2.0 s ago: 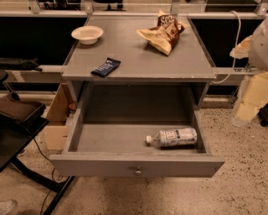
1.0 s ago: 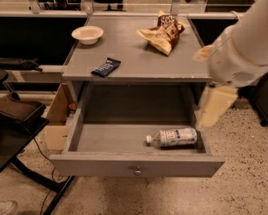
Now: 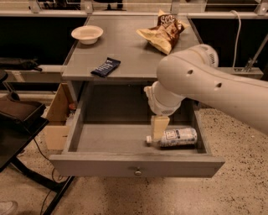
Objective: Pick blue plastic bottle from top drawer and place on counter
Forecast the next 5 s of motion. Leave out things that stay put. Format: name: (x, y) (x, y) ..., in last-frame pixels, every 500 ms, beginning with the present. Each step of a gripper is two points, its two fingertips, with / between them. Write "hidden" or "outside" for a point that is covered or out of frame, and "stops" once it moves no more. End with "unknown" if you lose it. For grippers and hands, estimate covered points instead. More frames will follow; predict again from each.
clear plastic bottle with white cap: (173, 138) (173, 138) (173, 138) (173, 138) (172, 135) (171, 132) (173, 129) (183, 114) (196, 93) (206, 77) (210, 59)
robot gripper with yellow fingers: (156, 144)/(146, 90) (157, 141)/(145, 94) (164, 142)/(151, 100) (167, 150)/(155, 107) (169, 147)/(160, 117) (169, 142)/(164, 124) (170, 140)/(165, 121) (179, 126)/(174, 105) (191, 105)/(187, 84) (200, 87)/(199, 66) (204, 67)/(209, 47)

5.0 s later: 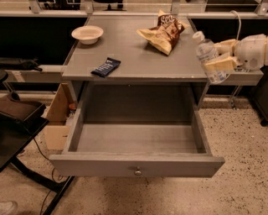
clear plastic bottle with white cap: (210, 59) (219, 38) (223, 33) (218, 33) (207, 37) (190, 38) (177, 37) (177, 42) (178, 42) (179, 42) (182, 42)
robot gripper with yellow fingers: (204, 67)/(209, 47) (212, 44)/(219, 31) (215, 37)/(222, 25) (210, 37)/(218, 26) (198, 42)/(209, 32) (182, 42)/(193, 33) (169, 41)/(182, 32) (169, 45)/(182, 35) (170, 46)/(182, 37) (169, 47)/(183, 37) (169, 50)/(187, 37)

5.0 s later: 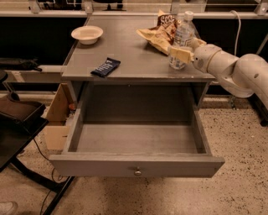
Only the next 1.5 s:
robot gripper with yellow fingers: (169, 50)/(187, 37) (163, 56)/(195, 34) (172, 48)/(205, 18) (180, 40)/(215, 2)

